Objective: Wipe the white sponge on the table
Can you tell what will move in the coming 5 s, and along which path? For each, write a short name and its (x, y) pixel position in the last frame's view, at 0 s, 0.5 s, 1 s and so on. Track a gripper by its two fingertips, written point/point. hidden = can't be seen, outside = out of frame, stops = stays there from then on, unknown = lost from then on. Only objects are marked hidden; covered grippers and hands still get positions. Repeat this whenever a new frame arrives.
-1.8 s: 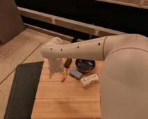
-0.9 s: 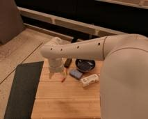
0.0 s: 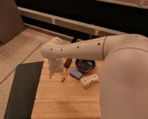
blue-grey sponge: (76, 74) (76, 74) (76, 74) (76, 74) (76, 74) (76, 74) (76, 74) (76, 74) (75, 74) (74, 74) (73, 75)
robot's right gripper: (51, 78)/(66, 77) (52, 77)/(66, 75) (59, 67)/(72, 66) (64, 67)/(76, 68) (66, 68)/(77, 70) (67, 68)/(79, 70) (68, 68)/(80, 70) (69, 70)/(80, 72) (68, 72)/(79, 74) (73, 72)/(76, 73) (70, 72)/(71, 72)

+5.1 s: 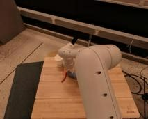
blue-grey sponge: (73, 75) (74, 74) (76, 74) hidden (68, 78) (71, 80) (74, 80) hidden hidden (67, 76) (73, 78)
red chili pepper: (65, 75) (65, 75) (65, 75) (65, 75) (62, 75) (62, 75) stops
robot's right gripper: (69, 72)/(70, 72) (69, 75)/(70, 75) (73, 72)/(74, 72) (71, 71)/(72, 71) (65, 74)/(66, 74) (66, 78)/(66, 78) (71, 77)/(72, 77) (72, 71)/(73, 71) (67, 71)/(68, 71) (64, 73)/(65, 73) (70, 74)/(71, 74)

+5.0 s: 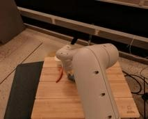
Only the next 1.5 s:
blue-grey sponge: (73, 78) (72, 72) (72, 73) (72, 73)
robot's right gripper: (70, 74)/(71, 74) (66, 69)/(70, 69) (62, 72)/(73, 72) (64, 71)/(75, 71)

